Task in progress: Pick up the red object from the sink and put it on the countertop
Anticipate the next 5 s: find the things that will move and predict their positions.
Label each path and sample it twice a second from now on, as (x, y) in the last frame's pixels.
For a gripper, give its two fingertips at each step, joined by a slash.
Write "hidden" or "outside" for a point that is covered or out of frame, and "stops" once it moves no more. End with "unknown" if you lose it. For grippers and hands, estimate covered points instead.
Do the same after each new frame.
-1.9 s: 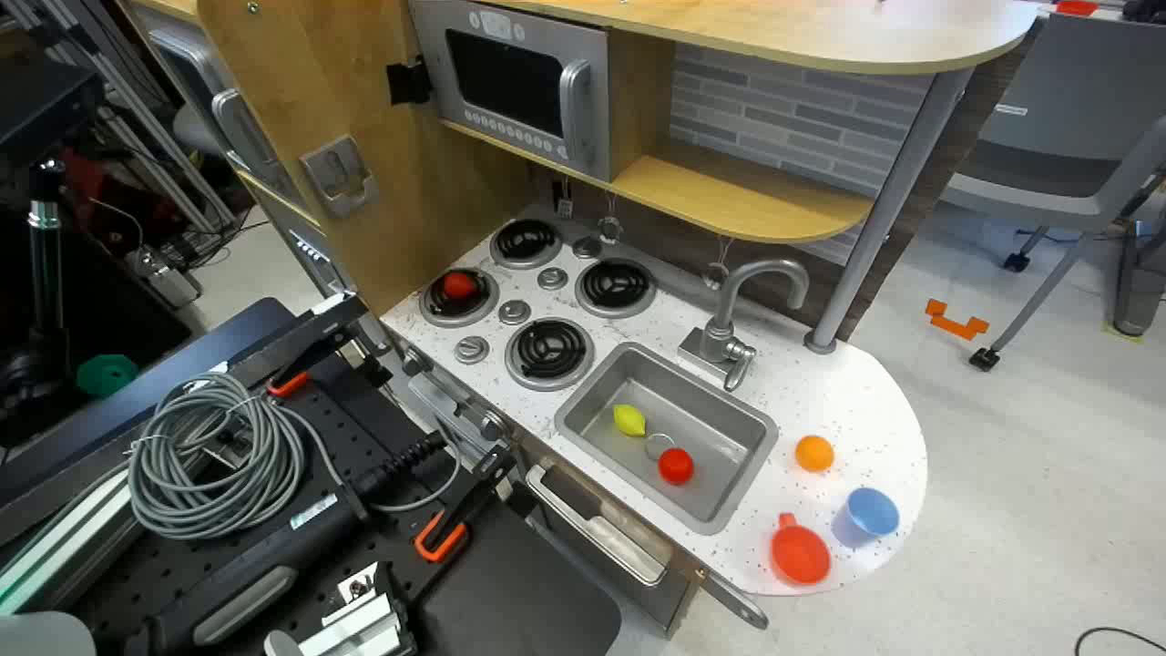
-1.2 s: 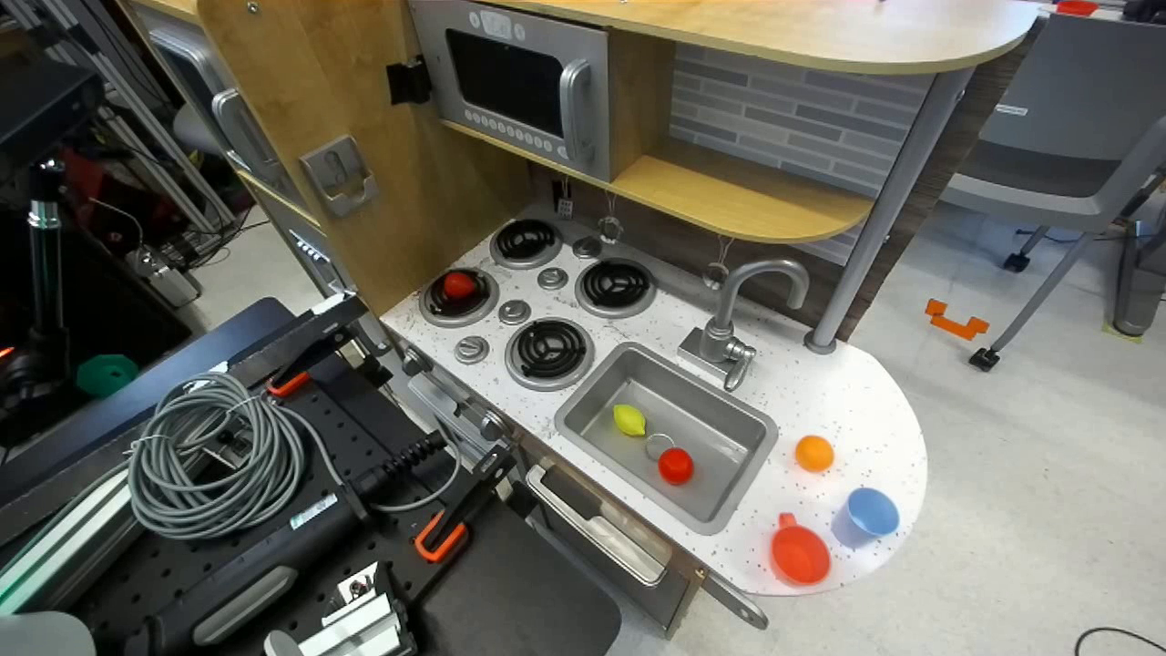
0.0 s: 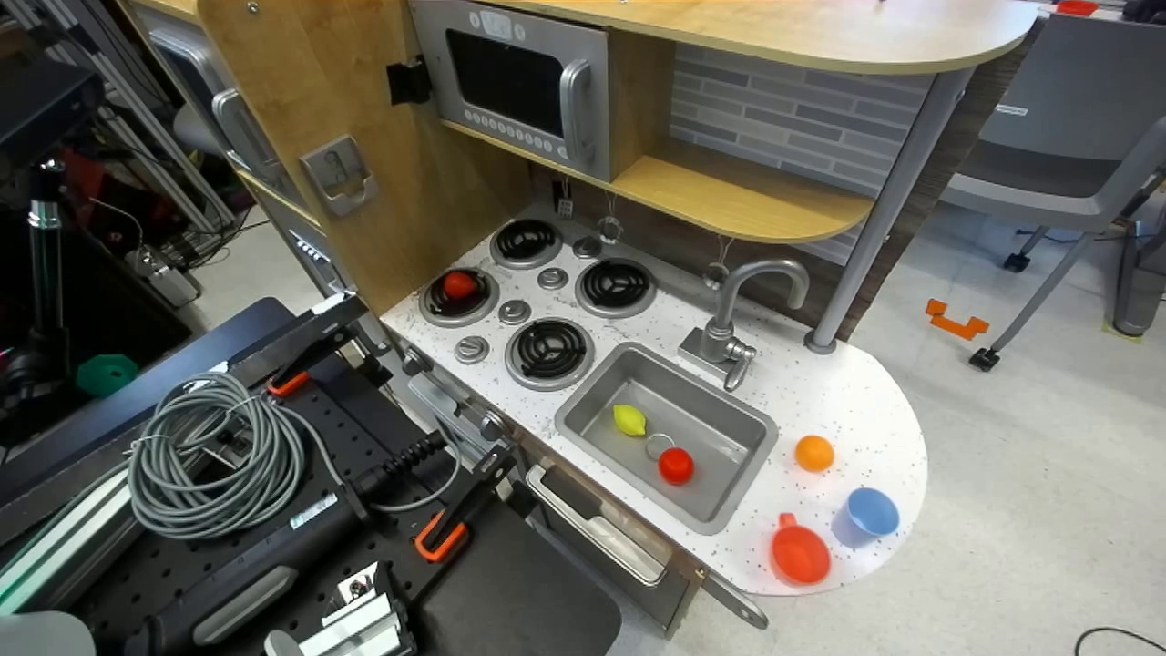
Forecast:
gripper: outside outside outside (765, 94)/(651, 54) (784, 206)/(680, 158) (795, 292)/(703, 244) (786, 362)/(701, 313) (781, 398)/(701, 350) (784, 435)/(707, 390) (769, 452)/(697, 411) (753, 460)/(683, 421)

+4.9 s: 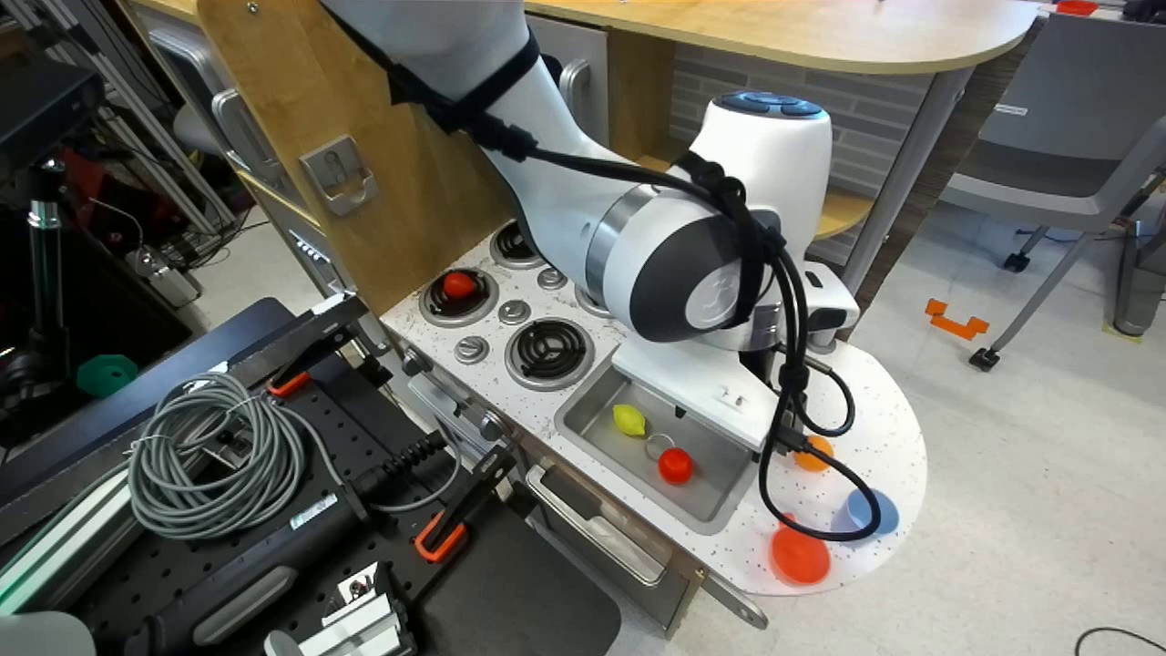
red toy tomato: (676, 466) (676, 466) (676, 466) (676, 466) (676, 466) (677, 467) (681, 469) (685, 470) (688, 456) (685, 424) (667, 403)
gripper: (758, 454)/(687, 415) (734, 469)/(666, 434) (717, 472)/(651, 441) (725, 476)/(660, 446) (717, 482)/(655, 453) (720, 491)/(660, 463) (716, 491)/(657, 464) (701, 488)/(668, 473) (702, 485)/(669, 469) (709, 435)/(676, 414) (680, 435)/(646, 411)

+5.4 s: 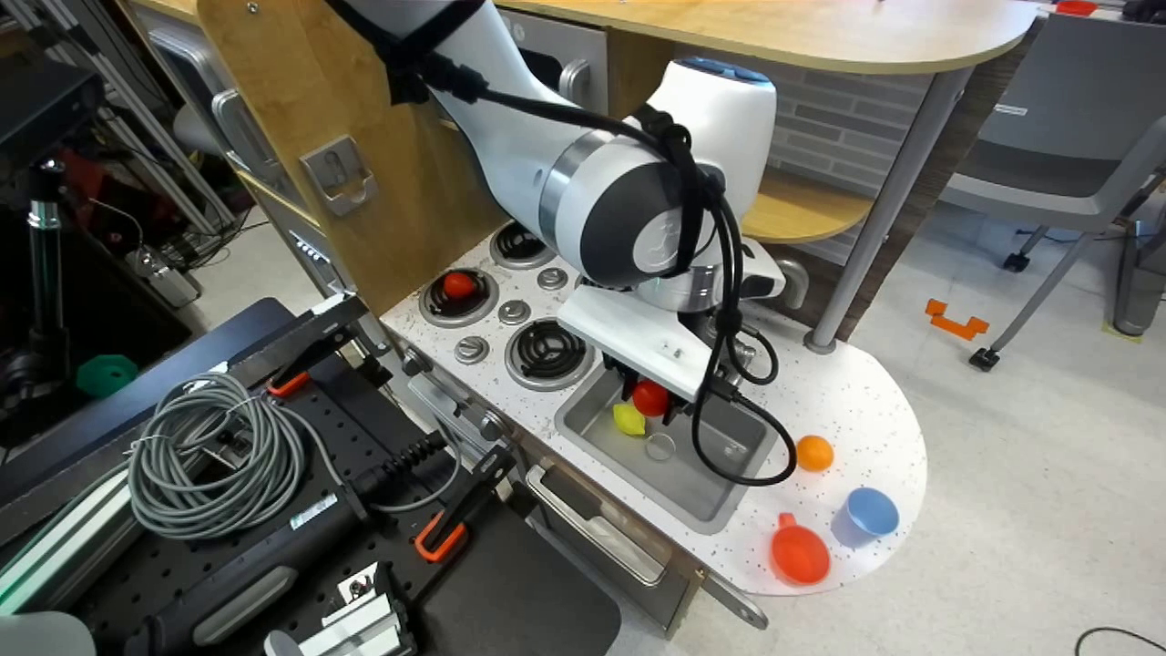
red toy tomato: (650, 395) (697, 397) (743, 398) (782, 404) (793, 428) (801, 451) (796, 472) (784, 487) stops
gripper: (669, 420)/(633, 398) (662, 416)/(622, 400) (731, 405)/(688, 387) (813, 431)/(767, 405) (830, 445)/(789, 418) (819, 479)/(782, 451) (814, 499)/(779, 469) (801, 512)/(767, 483) (809, 509)/(758, 468) (812, 468)/(750, 426) (826, 463)/(758, 416)

